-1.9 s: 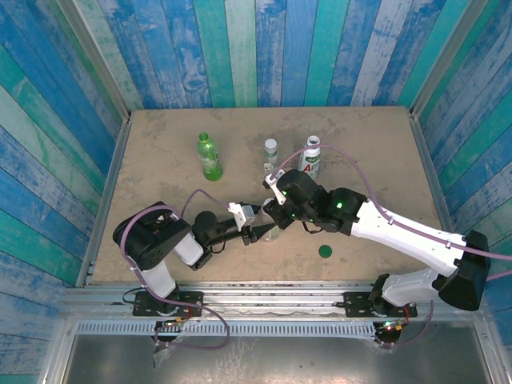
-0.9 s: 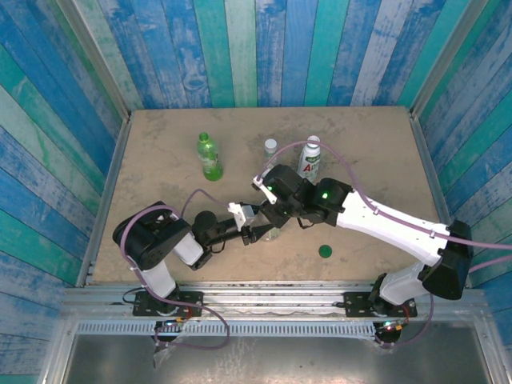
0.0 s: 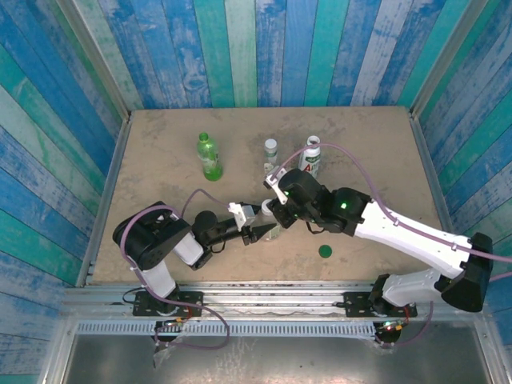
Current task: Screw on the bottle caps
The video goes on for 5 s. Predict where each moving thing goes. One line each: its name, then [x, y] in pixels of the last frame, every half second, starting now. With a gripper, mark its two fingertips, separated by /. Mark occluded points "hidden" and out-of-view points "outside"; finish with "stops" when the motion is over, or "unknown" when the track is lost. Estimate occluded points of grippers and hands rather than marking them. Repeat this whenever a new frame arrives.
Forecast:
robot's left gripper: [269, 209]/[275, 224] [269, 209]/[275, 224] [270, 209]/[276, 224] [270, 209]/[276, 224] [270, 209]/[276, 224] [270, 209]/[276, 224] [271, 210]/[276, 225] [273, 215]/[277, 231] [273, 216]/[278, 232] [273, 216]/[278, 232] [274, 200]/[282, 215]
robot's right gripper: [268, 205]/[278, 197] [267, 204]/[273, 200] [271, 219]/[274, 217] [273, 204]/[280, 199] [269, 223]/[273, 219] [271, 202]/[278, 198] [273, 216]/[277, 213] [279, 232]/[281, 205] [275, 224]/[271, 205] [274, 221]/[271, 209] [273, 203]/[280, 194]

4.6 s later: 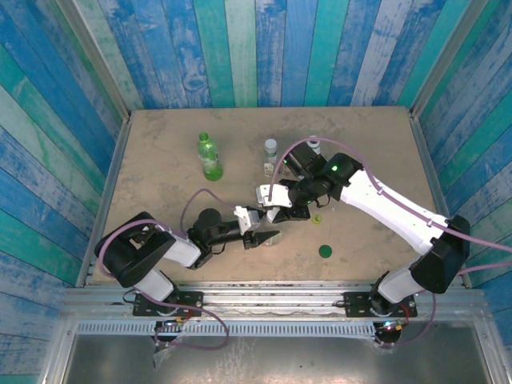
clear bottle with pale green label: [273, 229] [274, 224] [276, 219] [277, 222] [278, 222] [278, 222] [278, 222] [279, 222] [279, 221] [278, 216] [281, 210]
white bottle cap: [274, 214] [276, 209] [278, 204] [279, 208] [279, 208] [279, 207] [279, 207] [279, 206] [279, 205] [278, 200] [282, 193]
robot's left gripper: [273, 215]/[278, 231] [274, 200]/[282, 214] [276, 205]/[282, 220] [278, 209]/[283, 225] [278, 210]/[283, 226] [278, 209]/[283, 225] [277, 208]/[283, 224] [279, 208]/[284, 224] [279, 208]/[284, 223] [277, 200]/[284, 214] [276, 199]/[284, 214]
robot's right gripper: [274, 221]/[272, 209] [272, 202]/[281, 194] [273, 216]/[283, 190] [277, 217]/[277, 198] [278, 217]/[278, 202] [278, 216]/[278, 203] [277, 217]/[283, 199] [277, 220]/[283, 200] [275, 212]/[279, 201] [273, 202]/[282, 194] [273, 207]/[286, 192]

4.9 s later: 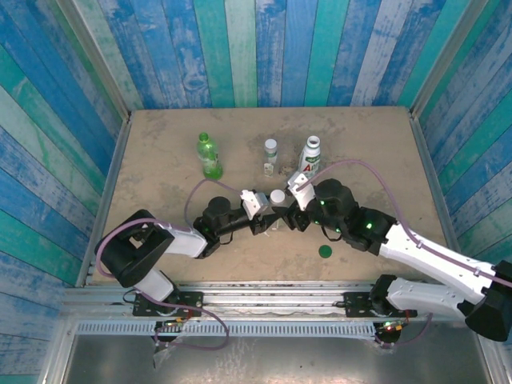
clear bottle with pale green label: [277, 213] [299, 197] [321, 181] [342, 166] [336, 155] [332, 148] stops
white bottle cap: [278, 196] [301, 179] [323, 163] [346, 146] hidden hidden hidden hidden hidden [336, 126] [336, 126]
white bottle with red lettering: [309, 162] [309, 162] [309, 162] [309, 162] [309, 162] [309, 162] [309, 162] [309, 162] [308, 164] [291, 196] [284, 210]
robot's left gripper: [276, 199]/[283, 213] [276, 200]/[284, 216] [265, 197]/[279, 221] [263, 196]/[277, 218] [262, 196]/[277, 218] [263, 197]/[277, 220] [263, 197]/[277, 220] [263, 197]/[277, 220] [263, 197]/[277, 220] [267, 196]/[282, 218] [278, 194]/[287, 213]
robot's right gripper: [274, 207]/[288, 190] [274, 205]/[282, 196] [312, 182]/[322, 176] [341, 153]/[352, 151] [330, 129]/[340, 127] [326, 131]/[343, 128] [320, 125]/[343, 119] [308, 142]/[323, 136] [307, 145]/[316, 140] [287, 181]/[296, 174] [280, 199]/[286, 190]

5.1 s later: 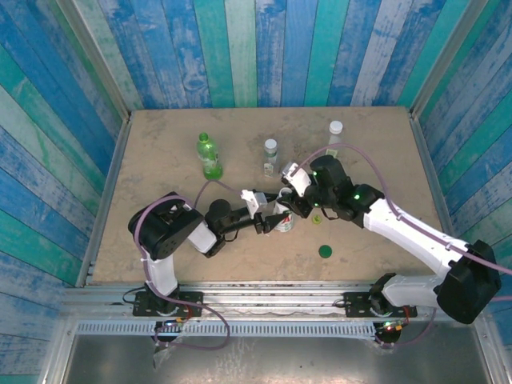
dark green bottle cap: [325, 251] [325, 251] [325, 251] [325, 251] [325, 251] hidden hidden hidden [305, 209] [287, 191] hidden
robot's right gripper: [279, 201]/[285, 191] [276, 201]/[282, 192] [274, 204]/[283, 191] [297, 202]/[316, 186] [320, 238]/[338, 236] [320, 251]/[335, 249] [317, 251]/[330, 248] [316, 248]/[327, 246] [300, 211]/[311, 207] [283, 193]/[294, 187] [279, 198]/[290, 191]

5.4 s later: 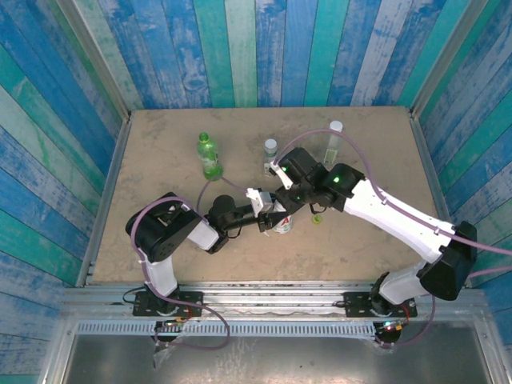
robot's right gripper: [279, 199]/[289, 191] [278, 204]/[292, 191] [286, 191]/[296, 186] [287, 193]/[289, 192] [291, 203]/[297, 199] [285, 193]/[289, 191] [288, 211]/[295, 205] [287, 217]/[290, 193] [287, 210]/[286, 195] [285, 209]/[285, 197] [280, 208]/[286, 198]

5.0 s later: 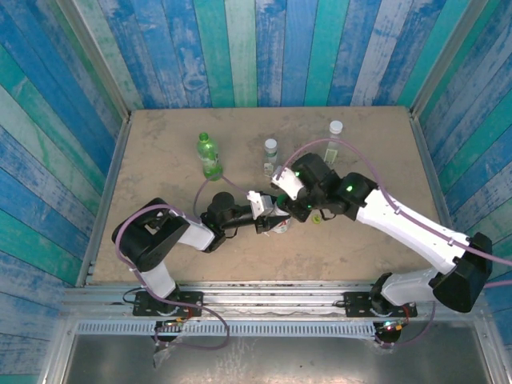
robot's right gripper: [280, 208]/[286, 198] [278, 206]/[288, 198] [289, 202]/[301, 188] [281, 194]/[289, 185] [283, 200]/[288, 193] [282, 204]/[292, 195] [278, 198]/[291, 190] [277, 197]/[291, 190] [284, 208]/[290, 190] [283, 208]/[284, 198] [280, 207]/[283, 197]

